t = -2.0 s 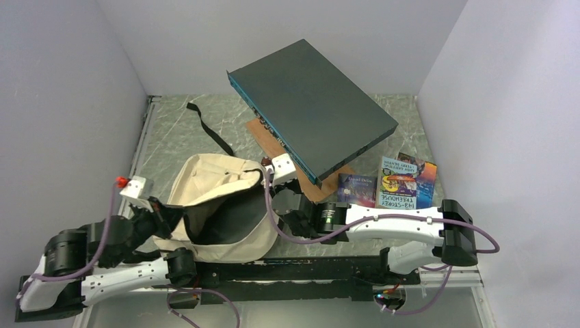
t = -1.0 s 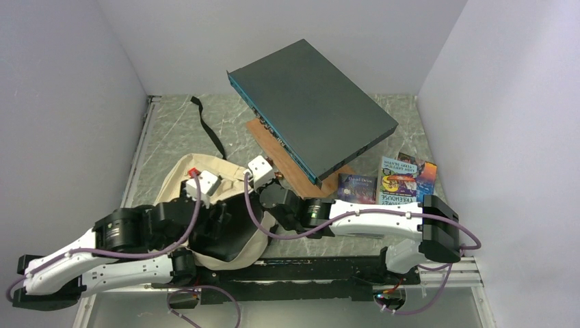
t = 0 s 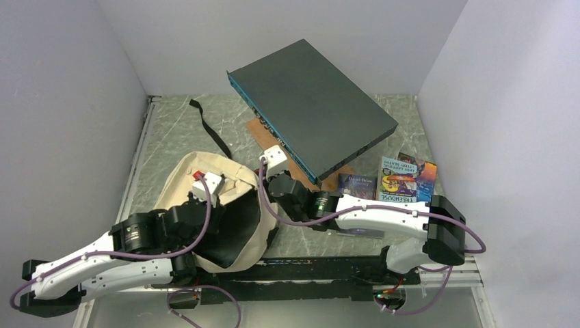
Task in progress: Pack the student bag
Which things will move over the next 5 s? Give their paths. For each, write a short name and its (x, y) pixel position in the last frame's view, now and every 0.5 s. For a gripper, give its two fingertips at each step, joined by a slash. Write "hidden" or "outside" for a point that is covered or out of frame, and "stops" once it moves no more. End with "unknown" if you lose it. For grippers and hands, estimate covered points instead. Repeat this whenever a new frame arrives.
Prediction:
robot's left gripper: (224, 207)/(224, 207) (220, 206)/(220, 206) (208, 202)/(208, 202) (213, 205)/(213, 205) (226, 199)/(226, 199) (227, 194)/(227, 194) (219, 191)/(233, 198) (285, 216)/(295, 230) (312, 224)/(325, 224) (335, 225)/(345, 223) (337, 214)/(347, 211)
robot's right gripper: (268, 176)/(268, 176) (263, 166)/(263, 166) (252, 161)/(252, 161) (243, 155)/(243, 155) (249, 162)/(263, 151) (314, 156)/(335, 145) (352, 191)/(372, 179) (367, 203)/(383, 194) (355, 203)/(373, 194) (366, 208)/(381, 199) (366, 209)/(379, 200)

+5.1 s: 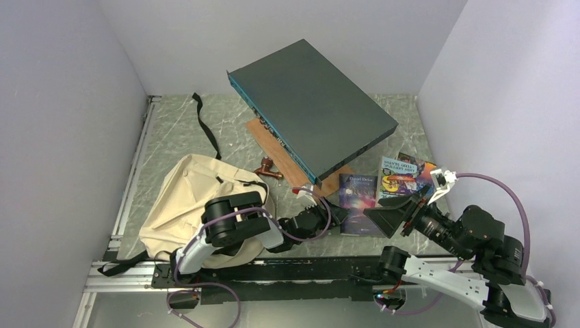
dark purple book: (362, 205) (363, 204) (349, 210) (343, 214) (343, 217) (336, 223) (302, 228) (257, 218) (224, 204) (220, 209) (232, 221)
robot's left gripper: (340, 213)/(350, 211) (344, 212)/(349, 210) (326, 211)/(326, 211) (314, 214)/(318, 214) (326, 215)/(331, 214) (321, 217)/(321, 217) (286, 222)/(287, 223) (243, 217)/(244, 217) (208, 204)/(209, 206) (200, 208)/(201, 210) (210, 216)/(211, 218)
robot's right gripper: (365, 208)/(379, 199) (360, 207)/(375, 198) (360, 207)/(375, 198) (359, 207)/(374, 198) (358, 207)/(374, 198) (355, 207)/(372, 198) (332, 209)/(352, 199) (301, 216)/(316, 197) (267, 195)/(284, 171) (255, 186)/(259, 160) (251, 227)/(247, 205)

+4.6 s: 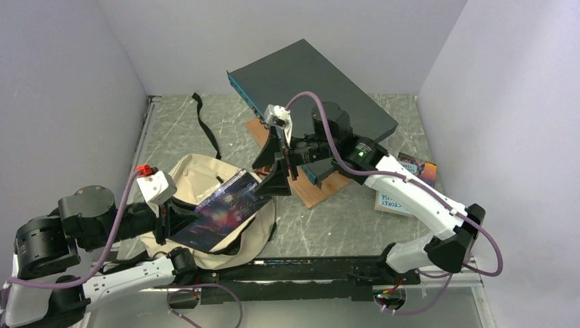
beige backpack: (209, 212) (209, 212) (209, 212) (211, 212) (211, 212) (211, 212) (211, 212) (214, 212) (217, 211) (222, 210) (224, 211)
dark purple book: (221, 212) (236, 225) (269, 242) (291, 261) (295, 257) (288, 245) (285, 241) (276, 235) (259, 222) (246, 214) (242, 213)
robot's left gripper: (202, 211)/(202, 213) (212, 219)/(213, 221) (211, 190)/(225, 213) (229, 189)/(248, 207) (240, 200)/(260, 216) (243, 209)/(261, 223) (246, 216)/(246, 216) (243, 206)/(243, 206) (243, 205)/(243, 205) (249, 207)/(249, 207) (248, 209)/(248, 209)
robot's right gripper: (254, 193)/(252, 168) (254, 227)/(253, 213) (289, 238)/(289, 234) (317, 262)/(317, 260) (309, 260)/(311, 261) (303, 240)/(303, 242) (301, 240)/(302, 242) (292, 234)/(293, 237) (266, 216)/(266, 218) (251, 210)/(253, 212) (252, 210)/(257, 216)

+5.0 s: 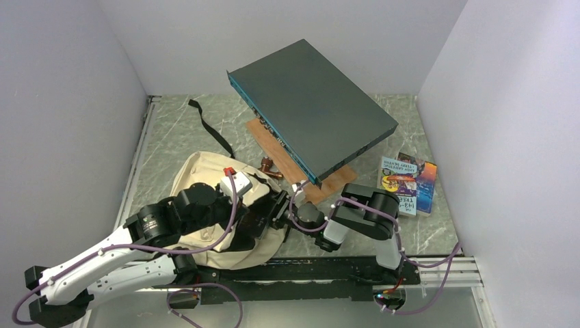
robot's left gripper: (248, 209)/(248, 209) (248, 210)/(248, 210) (249, 210)/(249, 210) (250, 211)/(250, 211) (247, 212)/(247, 212) (236, 204)/(236, 204) (241, 216)/(241, 216) (244, 211)/(244, 211) (238, 204)/(238, 204) stops
robot's right gripper: (250, 208)/(255, 214) (261, 225)/(262, 227) (249, 225)/(250, 226) (239, 220)/(240, 221) (233, 211)/(234, 212) (232, 222)/(233, 222) (231, 208)/(232, 209) (226, 208)/(227, 209) (239, 206)/(245, 211) (244, 209)/(249, 212) (242, 210)/(242, 210)

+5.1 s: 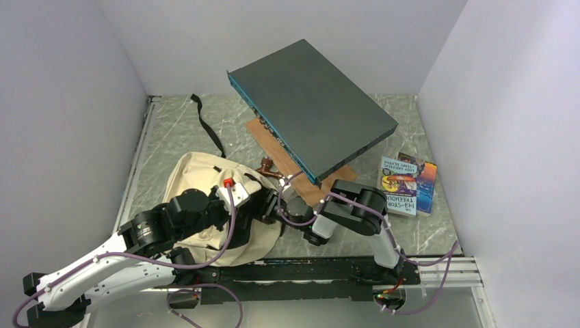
robot's left gripper: (240, 203)/(240, 203) (241, 203)/(241, 203) (241, 203)/(241, 203) (242, 203)/(242, 203) (247, 209)/(251, 214) (251, 207)/(263, 218) (239, 183)/(257, 197) (244, 182)/(261, 201) (245, 182)/(259, 204) (246, 186)/(259, 209) (249, 188)/(261, 211)
robot's right gripper: (241, 207)/(244, 210) (239, 209)/(250, 215) (246, 210)/(258, 217) (262, 214)/(272, 219) (305, 218)/(311, 221) (349, 205)/(370, 218) (368, 203)/(383, 224) (378, 193)/(390, 217) (384, 191)/(389, 215) (383, 188)/(384, 207) (386, 189)/(386, 196)

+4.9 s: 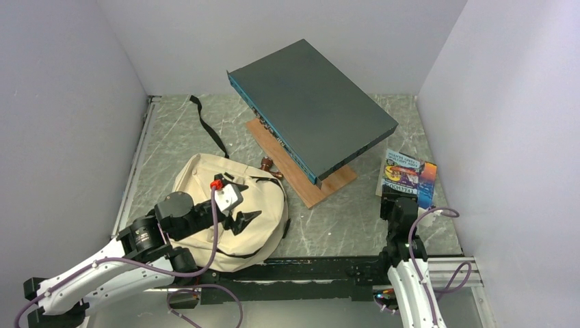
light blue Treehouse book: (399, 177) (400, 178) (387, 186) (360, 192) (339, 200) (321, 208) (312, 210) (312, 210) (314, 211) (316, 217) (319, 222)
robot's left gripper: (249, 188)/(261, 211) (249, 188)/(262, 210) (247, 191)/(264, 205) (287, 217)/(297, 247) (317, 204)/(333, 230) (293, 206)/(308, 234) (261, 201)/(271, 206) (274, 217)/(282, 215) (285, 219)/(286, 218) (283, 222)/(283, 222) (285, 224)/(285, 224)
robot's right gripper: (386, 187)/(385, 197) (388, 198)/(388, 199) (385, 201)/(386, 202) (364, 206)/(364, 207) (354, 216)/(355, 216) (345, 227)/(346, 227) (341, 224)/(341, 224) (340, 223)/(340, 223) (340, 224)/(340, 224) (339, 223)/(341, 223) (335, 216)/(339, 217)

